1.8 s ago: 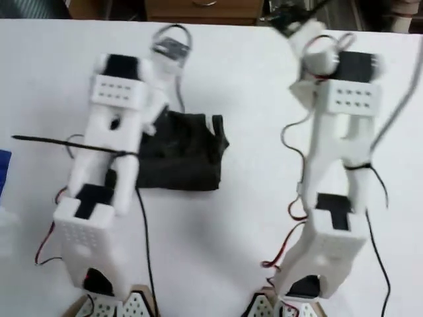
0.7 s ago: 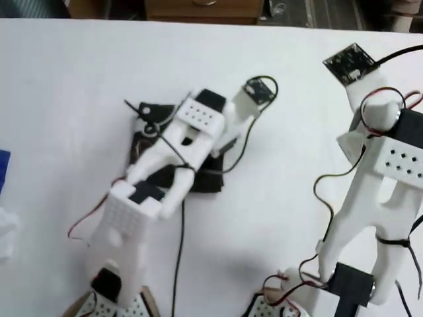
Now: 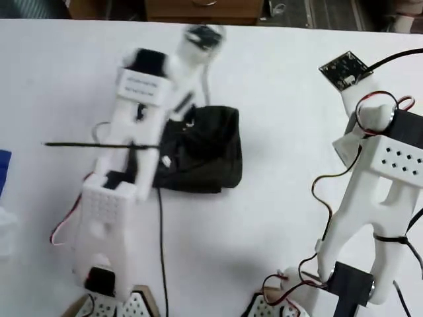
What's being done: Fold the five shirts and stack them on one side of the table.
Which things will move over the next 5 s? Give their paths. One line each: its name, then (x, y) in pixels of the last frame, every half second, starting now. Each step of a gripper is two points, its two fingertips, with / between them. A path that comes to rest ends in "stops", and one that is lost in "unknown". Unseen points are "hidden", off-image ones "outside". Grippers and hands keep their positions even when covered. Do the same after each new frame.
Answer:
left gripper: (169, 128)/(188, 123) (161, 139)/(189, 139) (163, 141)/(190, 141) (165, 142)/(191, 143) (171, 147)/(196, 149) (186, 161)/(212, 168) (182, 168)/(208, 177) (156, 146)/(180, 147) (140, 151)/(165, 151) (129, 164)/(154, 165) (117, 169)/(142, 169)
right gripper: (346, 168)/(362, 161) (348, 165)/(362, 158) (349, 163)/(363, 157) (350, 162)/(364, 155) (350, 160)/(365, 154) (351, 160)/(365, 153) (352, 158)/(366, 152) (315, 149)/(331, 143) (281, 141)/(297, 135) (250, 135)/(267, 128) (224, 128)/(241, 120)

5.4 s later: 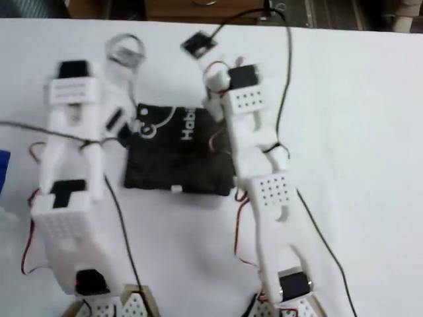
dark green printed shirt: (182, 150) (182, 150) (182, 150) (182, 150) (184, 148) (186, 147) (188, 146) (192, 152) (204, 149) stops
left gripper: (104, 147)/(129, 145) (65, 147)/(89, 142) (48, 156)/(72, 148) (51, 155)/(75, 147) stops
right gripper: (217, 123)/(235, 115) (189, 138)/(203, 120) (190, 137)/(200, 117) (193, 131)/(203, 112) (193, 133)/(201, 119) (194, 134)/(200, 125) (197, 132)/(202, 125) (207, 137)/(211, 131) (228, 129)/(233, 124) (233, 122)/(243, 115) (232, 125)/(245, 115)

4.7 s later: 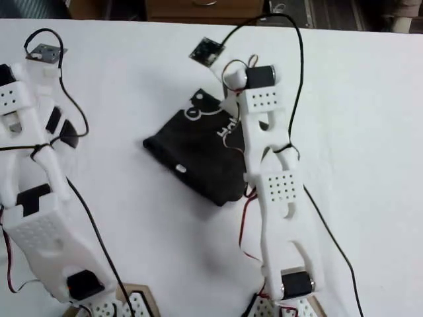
dark green printed shirt: (206, 147) (206, 147) (206, 148) (205, 149) (204, 150) (203, 150) (214, 150) (242, 149) (271, 148) (323, 159) (359, 165)
left gripper: (52, 155)/(76, 148) (52, 155)/(76, 148) (52, 155)/(76, 148) (52, 155)/(76, 148) (52, 155)/(76, 148) (52, 155)/(76, 148) (54, 154)/(79, 147) (62, 151)/(86, 145) (69, 149)/(94, 144) (76, 146)/(101, 142) (77, 146)/(103, 143)
right gripper: (233, 119)/(247, 110) (230, 128)/(244, 118) (230, 137)/(241, 127) (226, 141)/(234, 134) (223, 142)/(229, 136) (221, 144)/(227, 138) (233, 144)/(238, 138) (265, 141)/(271, 136) (298, 137)/(303, 134) (352, 150)/(358, 148) (388, 157)/(394, 155)

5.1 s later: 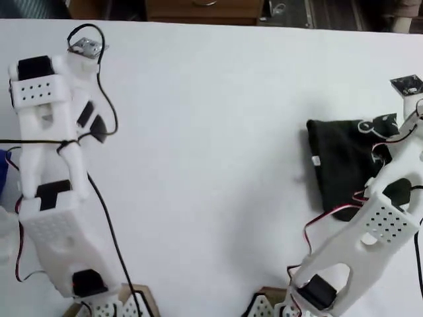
dark green printed shirt: (365, 166) (378, 168) (388, 169) stops
left gripper: (77, 146)/(103, 143) (77, 146)/(103, 143) (77, 146)/(103, 143) (77, 146)/(103, 143) (77, 146)/(103, 143) (74, 147)/(100, 144) (70, 148)/(95, 144) (57, 148)/(80, 142) (44, 147)/(65, 140) outside outside
right gripper: (394, 157)/(400, 155) (406, 160)/(412, 158) (414, 161)/(421, 159) (404, 150)/(415, 149) (393, 140)/(409, 138) (345, 145)/(362, 142) (335, 154)/(352, 151) (340, 150)/(357, 147) (338, 157)/(354, 152) (311, 211)/(326, 203) (308, 217)/(323, 208)

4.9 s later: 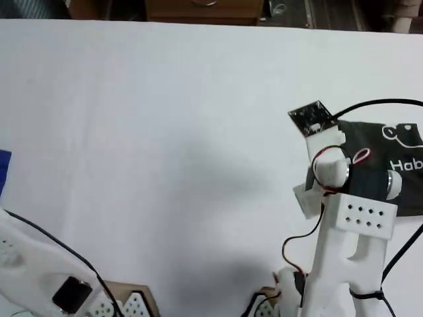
white printed shirt: hidden hidden hidden hidden hidden (45, 112) (100, 126) (144, 137) stops
left gripper: outside outside outside outside outside (53, 106)/(59, 103) (117, 122)/(125, 121) (157, 138)/(167, 138) (100, 153)/(114, 150) (44, 169)/(62, 161) (10, 178)/(30, 167)
right gripper: (307, 218)/(323, 209) (309, 215)/(324, 206) (309, 211)/(325, 203) (309, 211)/(325, 203) (309, 211)/(325, 203) (306, 212)/(321, 204) (304, 204)/(319, 197) (294, 198)/(308, 192) (251, 200)/(265, 191) (208, 201)/(221, 191) (180, 201)/(192, 189)

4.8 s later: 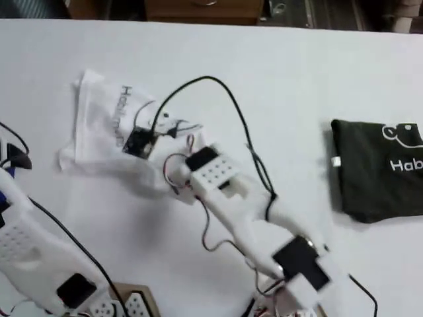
white printed shirt: (147, 137) (149, 137) (150, 136) (152, 135) stops
left gripper: (10, 178)/(30, 168) (10, 178)/(30, 167) (9, 177)/(30, 166) (9, 177)/(30, 166) (10, 177)/(30, 166) (10, 178)/(30, 167) (11, 178)/(32, 167) (15, 176)/(36, 166) (19, 175)/(40, 165) stops
right gripper: (182, 202)/(194, 190) (177, 200)/(189, 186) (171, 198)/(183, 182) (165, 196)/(177, 178) (188, 172)/(201, 158) (210, 148)/(224, 138) (226, 144)/(239, 134) (232, 170)/(241, 155) (238, 196)/(244, 177) (239, 191)/(243, 171) (240, 184)/(245, 164)

